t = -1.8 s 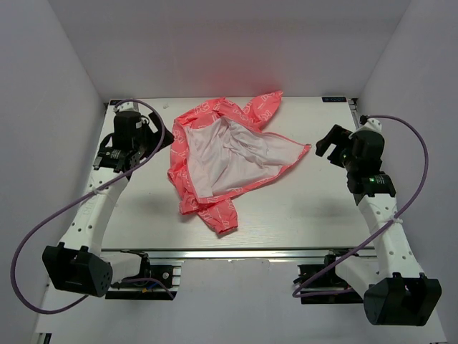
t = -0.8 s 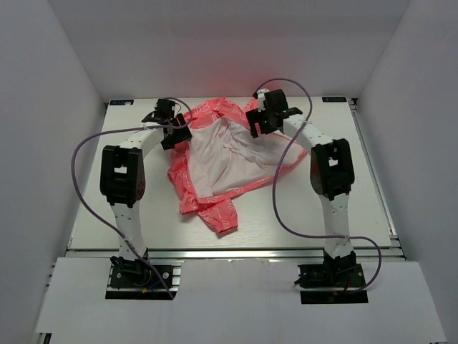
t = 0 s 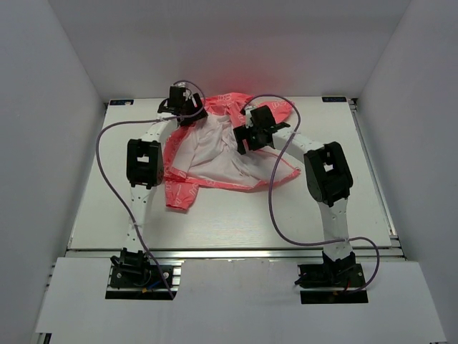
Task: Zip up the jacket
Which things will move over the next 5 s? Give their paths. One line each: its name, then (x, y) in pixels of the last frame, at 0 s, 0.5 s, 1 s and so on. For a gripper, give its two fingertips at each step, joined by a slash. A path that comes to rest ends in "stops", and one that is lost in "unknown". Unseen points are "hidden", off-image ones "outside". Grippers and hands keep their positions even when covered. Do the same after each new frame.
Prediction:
coral patterned jacket: (224, 146) (223, 147) (223, 147) (223, 147) (223, 147) (225, 148) (228, 152) (228, 152) (225, 154) stops
robot's left gripper: (193, 121)/(207, 116) (174, 135)/(194, 127) (168, 174)/(188, 165) (166, 173)/(184, 165) (184, 167)/(184, 167) (200, 164)/(200, 164) (223, 186)/(223, 186) (212, 198)/(230, 201) (188, 175)/(211, 172) (179, 180)/(200, 174) (182, 180)/(203, 175)
robot's right gripper: (240, 150)/(257, 144) (264, 142)/(284, 143) (281, 178)/(302, 184) (281, 175)/(301, 181) (286, 176)/(304, 185) (285, 173)/(301, 183) (292, 168)/(302, 174) (292, 159)/(292, 159) (244, 182)/(244, 182) (231, 223)/(243, 204) (222, 210)/(241, 201)

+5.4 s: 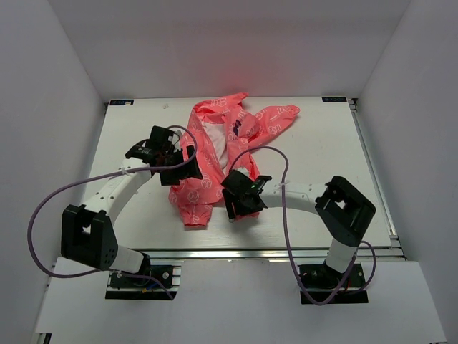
robot's left gripper: (181, 183)/(202, 177) (181, 183)/(201, 177) (180, 183)/(201, 178) (180, 184)/(201, 179) (180, 184)/(201, 179) (202, 190)/(222, 188) (211, 192)/(231, 190) (214, 192)/(230, 192) (215, 192)/(222, 192) (217, 195)/(217, 195) (225, 173)/(225, 173)
robot's right gripper: (232, 216)/(249, 211) (233, 215)/(250, 211) (237, 210)/(254, 207) (238, 213)/(252, 209) (243, 211)/(243, 211) (252, 195)/(252, 195) (254, 197)/(254, 197) (259, 195)/(259, 195) (261, 201)/(261, 201) (258, 199)/(258, 199) (242, 180)/(242, 180)

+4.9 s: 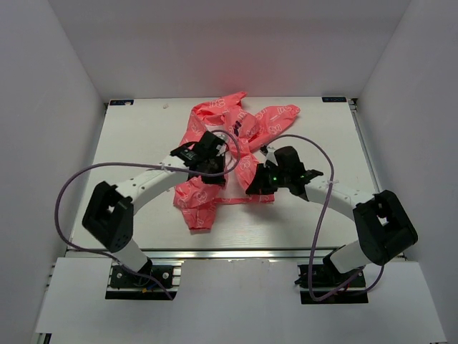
robot's left gripper: (224, 183)/(224, 183) (231, 162)/(231, 162) (236, 156)/(236, 156) (233, 154)/(233, 154) (231, 144)/(231, 144) (237, 152)/(237, 152) (229, 164)/(229, 164) (221, 192)/(221, 192) (219, 193)/(219, 193) (219, 192)/(219, 192) (228, 167)/(228, 167)
robot's right gripper: (247, 191)/(247, 191) (236, 157)/(236, 157) (234, 142)/(234, 142) (240, 145)/(240, 145) (246, 145)/(246, 145) (246, 153)/(246, 153) (253, 174)/(253, 174) (255, 212)/(257, 211) (257, 214)/(262, 212) (258, 216)/(258, 216) (245, 174)/(245, 174)

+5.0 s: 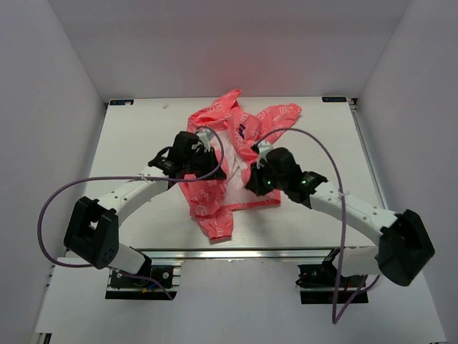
robot's left gripper: (225, 175)/(225, 175) (234, 124)/(234, 124) (237, 135)/(237, 135) (239, 138)/(239, 138) (240, 141)/(240, 141) (240, 142)/(240, 142) (240, 142)/(240, 142) (240, 143)/(240, 143) (239, 148)/(239, 148) (238, 152)/(238, 152) (239, 157)/(243, 159)
robot's right gripper: (247, 186)/(247, 186) (255, 137)/(255, 137) (252, 137)/(252, 137) (248, 149)/(248, 149) (247, 150)/(247, 150) (248, 149)/(248, 149) (248, 148)/(248, 148) (247, 146)/(247, 146) (245, 146)/(245, 146) (243, 150)/(243, 150) (242, 152)/(242, 152)

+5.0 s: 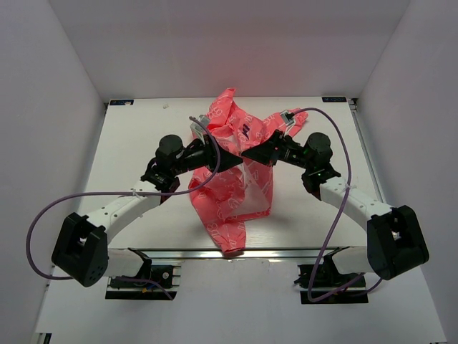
robot's left gripper: (239, 157)/(243, 159) (236, 155)/(239, 157) (236, 154)/(236, 154) (233, 152)/(233, 152) (236, 155)/(236, 155) (235, 157)/(235, 157) (234, 158)/(234, 158) (234, 160)/(234, 160) (234, 160)/(234, 160) (234, 160)/(234, 160) (235, 164)/(235, 164)
robot's right gripper: (242, 152)/(242, 152) (242, 154)/(242, 154) (240, 151)/(240, 151) (237, 148)/(237, 148) (236, 155)/(239, 153) (241, 166)/(249, 163) (224, 168)/(238, 158) (228, 168)/(239, 160) (232, 165)/(238, 161) (236, 163)/(236, 163) (238, 161)/(238, 161)

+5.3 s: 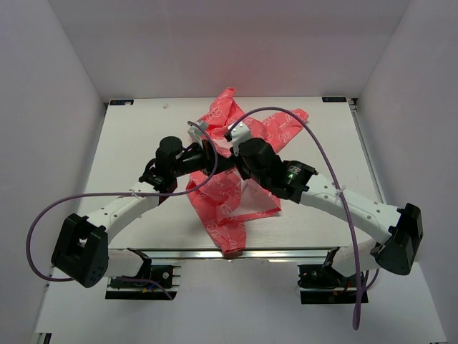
robot's left gripper: (235, 164)/(235, 164) (235, 166)/(235, 166) (232, 155)/(232, 155) (218, 162)/(235, 165) (221, 176)/(237, 181) (232, 171)/(252, 176) (231, 164)/(245, 168) (229, 163)/(240, 166) (235, 164)/(235, 164) (225, 162)/(241, 167) (228, 161)/(247, 166)
robot's right gripper: (239, 159)/(239, 159) (242, 161)/(242, 161) (239, 146)/(239, 146) (237, 163)/(237, 163) (238, 172)/(238, 172) (229, 160)/(229, 160) (230, 160)/(230, 160) (230, 160)/(230, 160) (233, 158)/(233, 158) stops

